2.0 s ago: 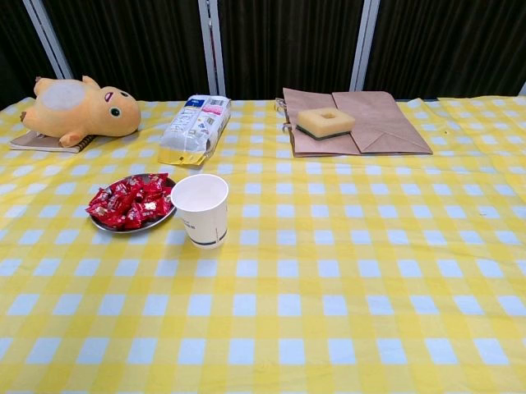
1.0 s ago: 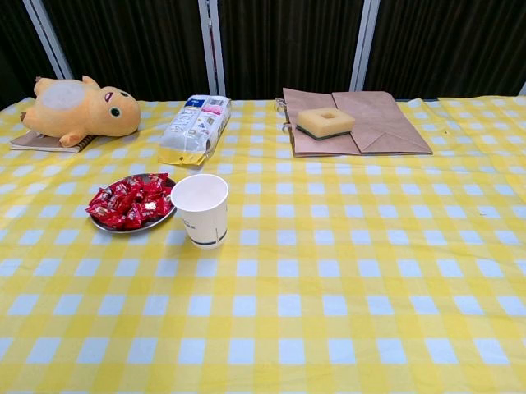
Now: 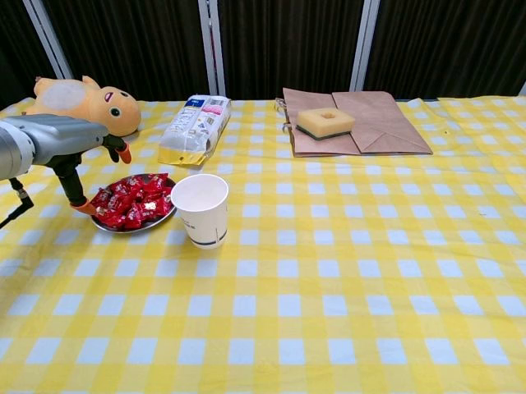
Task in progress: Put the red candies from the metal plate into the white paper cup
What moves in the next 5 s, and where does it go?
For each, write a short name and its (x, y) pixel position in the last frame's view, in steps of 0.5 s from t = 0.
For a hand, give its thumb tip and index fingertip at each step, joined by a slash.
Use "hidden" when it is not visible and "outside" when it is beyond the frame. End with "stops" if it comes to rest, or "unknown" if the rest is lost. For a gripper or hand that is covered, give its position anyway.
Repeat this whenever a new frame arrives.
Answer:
metal plate: (133, 204) (133, 204) (132, 203) (134, 206) (138, 212) stops
red wrapped candy: (99, 200) (102, 199) (102, 197) (99, 198) (89, 203) stops
red wrapped candy: (100, 212) (102, 212) (99, 210) (102, 205) (111, 195) (114, 200) (114, 201) (108, 203) stops
red wrapped candy: (134, 216) (134, 216) (137, 217) (139, 219) (138, 228) stops
red wrapped candy: (157, 182) (157, 182) (159, 184) (159, 185) (159, 188) (159, 188) (163, 188) (167, 191) stops
red wrapped candy: (120, 190) (120, 190) (122, 189) (124, 193) (128, 198) (128, 198) (131, 201) (129, 203) (128, 197) (128, 174) (162, 149)
red wrapped candy: (149, 209) (149, 208) (150, 207) (153, 210) (155, 220) stops
red wrapped candy: (136, 186) (137, 187) (138, 190) (140, 193) (142, 198) (143, 199) (145, 199) stops
red wrapped candy: (120, 204) (120, 204) (122, 204) (125, 205) (130, 211) stops
red wrapped candy: (131, 199) (132, 199) (133, 199) (137, 202) (141, 208) stops
robot hand: (95, 213)/(128, 162) (104, 219)/(133, 172) (108, 223)/(140, 181) (114, 219)/(140, 182) (118, 217)/(138, 184) (121, 216)/(140, 187) (127, 220)/(143, 192) (127, 217)/(135, 197) (128, 205)/(134, 193) (128, 182)/(133, 174) (163, 158)/(168, 150)

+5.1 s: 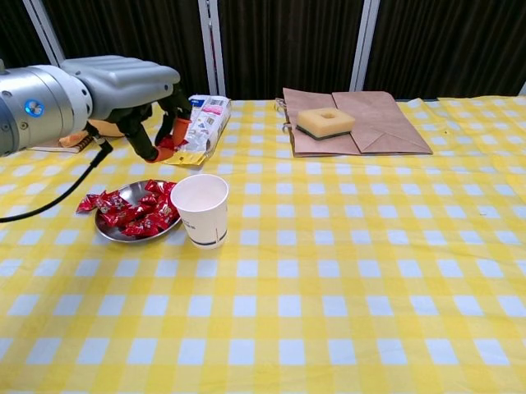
red wrapped candy: (113, 218) (113, 218) (113, 218) (113, 218) (113, 218) (111, 218) (105, 220) (93, 225) (85, 232) stops
red wrapped candy: (171, 144) (197, 192) hidden hidden hidden hidden hidden hidden hidden hidden hidden
red wrapped candy: (155, 190) (155, 190) (155, 190) (155, 190) (155, 190) (155, 190) (154, 196) (149, 202) (148, 202) (148, 196) (146, 182)
red wrapped candy: (155, 219) (155, 219) (155, 219) (155, 219) (155, 219) (155, 219) (152, 218) (148, 214) (145, 210) (145, 205) (142, 194)
red wrapped candy: (149, 200) (149, 200) (149, 200) (149, 200) (149, 200) (149, 200) (145, 203) (137, 203) (132, 197) stops
red wrapped candy: (129, 213) (129, 213) (129, 213) (129, 213) (129, 213) (129, 213) (126, 213) (121, 215) stops
robot hand: (172, 153)/(177, 144) (200, 186)/(210, 171) (177, 193)/(198, 163) (130, 187)/(162, 140) (126, 225)/(159, 178) (133, 222)/(168, 172) (133, 228)/(163, 187) (133, 226)/(154, 197) (136, 218)/(151, 197) (141, 210)/(153, 192) (139, 196)/(151, 178)

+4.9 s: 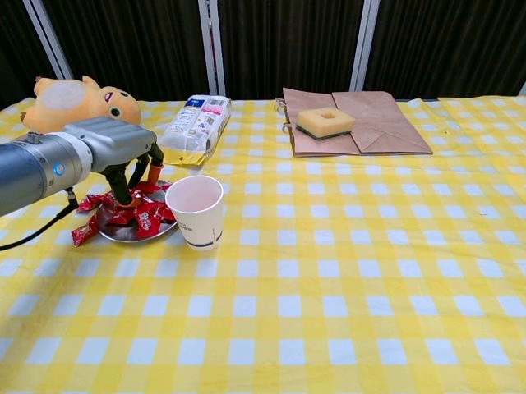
red wrapped candy: (146, 188) (144, 156) (190, 151) (210, 168) (201, 181) (205, 205) (205, 212) stops
red wrapped candy: (142, 199) (140, 171) (185, 168) (205, 186) (191, 203) hidden hidden hidden hidden hidden hidden
robot hand: (140, 202)/(151, 185) (136, 171)/(148, 152) (181, 167)/(193, 147) (201, 185)/(215, 164) (193, 192)/(205, 176) (199, 195)/(215, 171) (144, 170)/(168, 132) (114, 206)/(141, 164) (112, 223)/(140, 181) (117, 226)/(145, 183) (117, 226)/(144, 183)

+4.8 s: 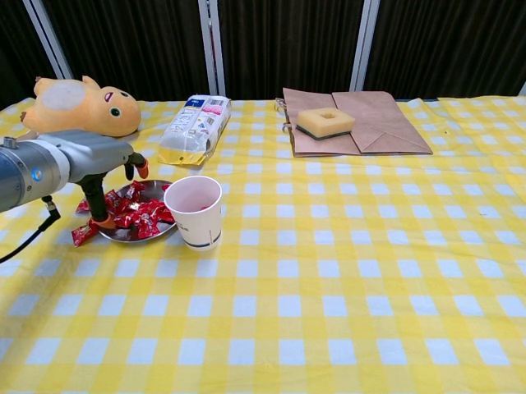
red wrapped candy: (113, 202) (111, 205) (106, 209) (91, 214) (82, 216) stops
red wrapped candy: (133, 192) (130, 198) (128, 202) (125, 199) (125, 191) (125, 175) (126, 153) (147, 142) (186, 160) (198, 176) (198, 184)
red wrapped candy: (123, 220) (124, 221) (126, 221) (124, 214) (121, 203) (120, 187) (122, 166) (142, 158) (180, 174) (191, 193) (193, 202)
red wrapped candy: (136, 209) (136, 211) (136, 212) (131, 209) (126, 204) stops
robot hand: (115, 226)/(145, 178) (121, 227)/(143, 191) (124, 230)/(145, 200) (129, 224)/(138, 204) (129, 211)/(130, 199) (129, 192)/(128, 183) (131, 172)/(130, 162) (152, 161)/(151, 151) (189, 180)/(190, 169) (197, 189)/(203, 174) (194, 183)/(206, 162)

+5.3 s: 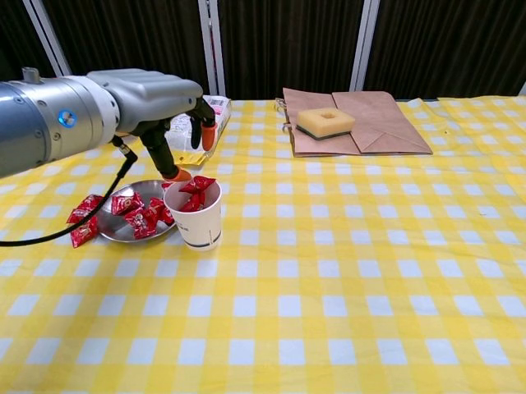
red wrapped candy: (91, 203) (91, 203) (91, 203) (91, 203) (88, 207) (87, 214) (89, 216) (88, 218) (86, 217) (74, 194) (127, 155)
red wrapped candy: (81, 216) (81, 216) (81, 216) (81, 216) (81, 219) (82, 223) (87, 229) (90, 233) (93, 238) stops
red wrapped candy: (84, 233) (84, 233) (84, 233) (84, 233) (84, 235) (81, 237) (79, 240) (78, 242) (77, 245) stops
robot hand: (191, 176)/(207, 150) (111, 182)/(142, 132) (60, 220)/(94, 168) (64, 231)/(93, 182) (74, 235)/(97, 198) (74, 231)/(89, 206) (72, 225)/(82, 206) (72, 224)/(83, 206) (83, 223)/(90, 210) (73, 200)/(78, 188) (126, 163)/(131, 148)

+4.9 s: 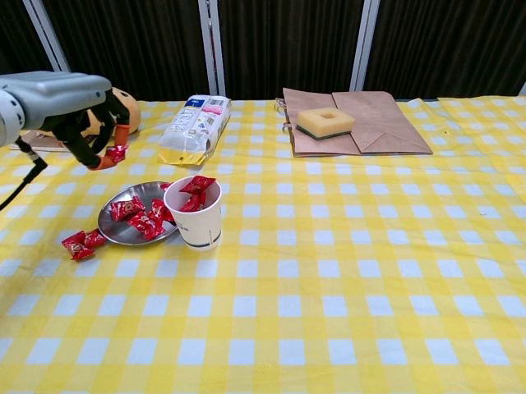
red wrapped candy: (116, 154) (186, 165) (197, 184) (196, 204) stops
robot hand: (115, 162)/(120, 147) (184, 174)/(190, 158) (196, 191)/(202, 175) (190, 186)/(200, 172) (149, 181)/(164, 157) (83, 236)/(113, 196) (69, 252)/(102, 212) (72, 261)/(104, 221) (72, 266)/(101, 229) (67, 265)/(96, 229) (61, 263)/(93, 222)

